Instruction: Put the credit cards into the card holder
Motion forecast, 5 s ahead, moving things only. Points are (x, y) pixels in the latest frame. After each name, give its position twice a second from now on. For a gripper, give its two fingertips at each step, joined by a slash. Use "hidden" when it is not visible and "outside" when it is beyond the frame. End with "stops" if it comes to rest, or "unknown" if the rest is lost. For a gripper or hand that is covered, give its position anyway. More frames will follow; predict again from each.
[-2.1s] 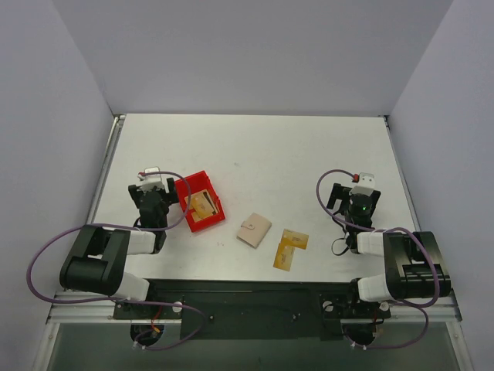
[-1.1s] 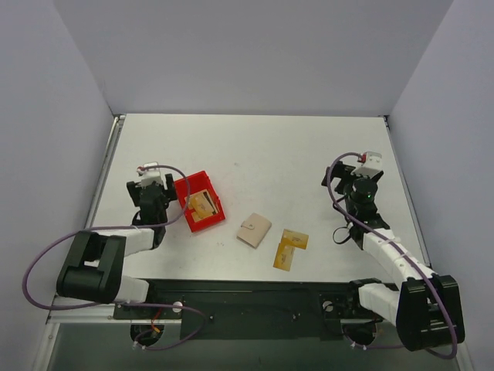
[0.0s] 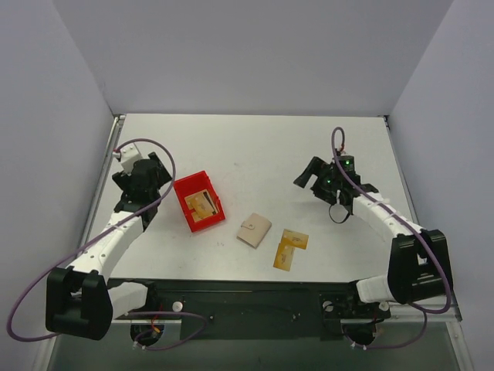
beige card holder: (254, 230) (254, 230) (254, 230) (254, 230) (251, 230) (252, 229) (260, 219) (255, 205) (251, 196) stops
robot's left gripper: (135, 182)/(158, 170) (164, 173)/(187, 165) (173, 173)/(195, 167) (176, 174)/(199, 169) (174, 175)/(197, 170) (171, 177)/(195, 171) (182, 168)/(205, 165) (213, 163)/(229, 169) (224, 175)/(233, 182) (237, 175)/(241, 181) (247, 175)/(248, 179)
robot's right gripper: (295, 182)/(315, 194) (266, 215)/(286, 222) (258, 224)/(273, 230) (258, 224)/(269, 231) (259, 225)/(264, 228) (261, 228)/(262, 228) (276, 207)/(277, 207) (263, 200)/(264, 200) (265, 185)/(265, 185) stops

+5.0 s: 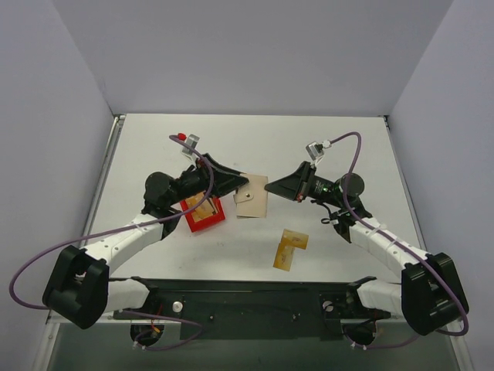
beige card holder: (252, 196) (251, 192) (249, 180) (247, 174) (251, 172) (255, 190) (249, 228) (245, 240) (245, 243) (250, 232) (254, 217)
robot's left gripper: (247, 175)/(248, 178) (251, 179)/(251, 179) (238, 163)/(238, 163) (235, 157)/(235, 157) (234, 158)/(234, 158) (209, 149)/(220, 156) (217, 176)/(227, 189) (240, 205)/(244, 218) (248, 225)/(248, 229) (249, 230)/(249, 230) (247, 198)/(247, 199)
robot's right gripper: (266, 186)/(266, 186) (267, 188)/(267, 188) (265, 185)/(267, 184) (252, 185)/(254, 184) (251, 181)/(251, 181) (262, 190)/(263, 190) (261, 232)/(262, 231) (256, 243)/(256, 242) (256, 244)/(256, 242) (258, 244)/(258, 239) (260, 217)/(266, 206)

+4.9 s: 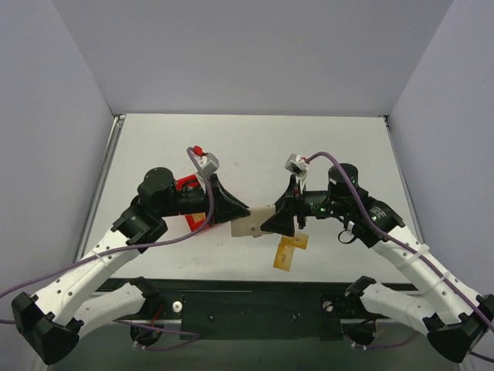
beige card holder: (254, 221) (252, 200) (252, 188) (252, 197) (252, 217) (254, 216) (242, 199) (236, 199) stops
robot's left gripper: (249, 209)/(249, 210) (243, 187)/(243, 187) (237, 182)/(238, 185) (239, 188)/(242, 198) (247, 202)/(248, 209) (250, 208)/(250, 208) (235, 194)/(235, 194) (231, 194)/(231, 194) (233, 195)/(233, 195) stops
robot's right gripper: (261, 225)/(265, 213) (258, 198)/(263, 191) (260, 185)/(260, 185) (259, 198)/(259, 197) (262, 211)/(262, 210) (262, 211)/(263, 209) (265, 195)/(275, 190) (247, 200)/(260, 196) (238, 201)/(251, 199) (235, 202)/(246, 201) (239, 202)/(246, 201)

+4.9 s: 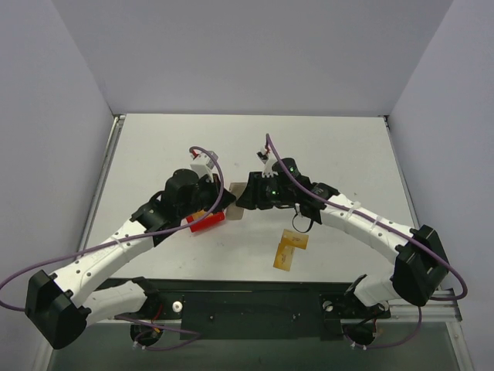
beige card holder: (236, 201) (238, 199) (235, 200) (235, 200) (237, 201) (244, 204) (252, 215) (256, 221) stops
robot's left gripper: (234, 197)/(234, 197) (234, 195)/(234, 195) (230, 195)/(230, 195) (230, 196)/(230, 196) (231, 196)/(231, 196) (241, 201)/(241, 201) (243, 212)/(250, 212) (239, 213)/(249, 213) (236, 213)/(247, 213) (215, 196)/(228, 195) (201, 190)/(213, 189)
robot's right gripper: (238, 202)/(245, 201) (256, 196)/(261, 196) (265, 190)/(277, 189) (246, 200)/(257, 198) (249, 202)/(251, 201) (262, 204)/(263, 204) (267, 212)/(268, 212) (269, 217)/(271, 217) (275, 216)/(282, 217) (281, 199)/(297, 200) (287, 208)/(300, 210)

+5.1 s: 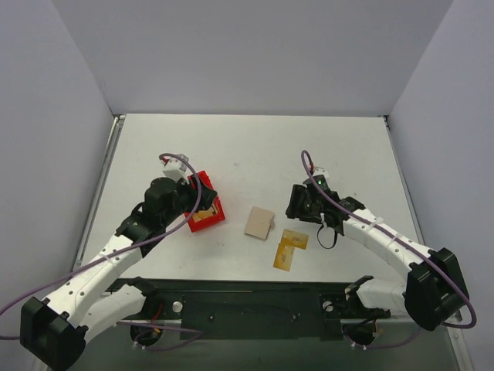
gold credit card: (284, 257) (284, 257) (284, 257) (284, 257) (284, 257) (284, 257) (284, 257) (278, 263) (274, 268) stops
robot's left gripper: (203, 192)/(216, 192) (215, 209)/(226, 209) (220, 212)/(231, 212) (221, 213)/(232, 214) (221, 214)/(232, 215) (222, 215)/(233, 216) (223, 215)/(234, 216) (223, 215)/(234, 216) (223, 219)/(233, 219) stops
robot's right gripper: (288, 212)/(301, 214) (287, 232)/(298, 233) (284, 245)/(293, 245) (276, 252)/(285, 252) (266, 259)/(275, 258) (288, 246)/(300, 248) (287, 251)/(298, 253) (277, 249)/(284, 250) (266, 258)/(273, 258) (276, 263)/(283, 263) (277, 269)/(284, 268)

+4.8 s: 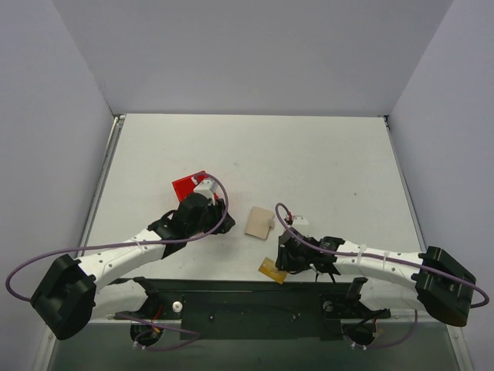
robot's left gripper: (224, 221)/(234, 221) (226, 221)/(236, 222) (227, 223)/(237, 223) (231, 224)/(240, 225) (253, 245)/(260, 247) (261, 253)/(262, 253) (263, 258)/(263, 258) (263, 259)/(263, 259) (263, 261)/(263, 261) stops
robot's right gripper: (277, 266)/(285, 265) (276, 274)/(284, 274) (273, 279)/(280, 279) (273, 283)/(281, 282) (278, 286)/(287, 287) (277, 285)/(285, 287) (274, 281)/(280, 283) (271, 281)/(277, 283) (272, 279)/(279, 282) (274, 283)/(281, 285) (271, 287)/(277, 289)

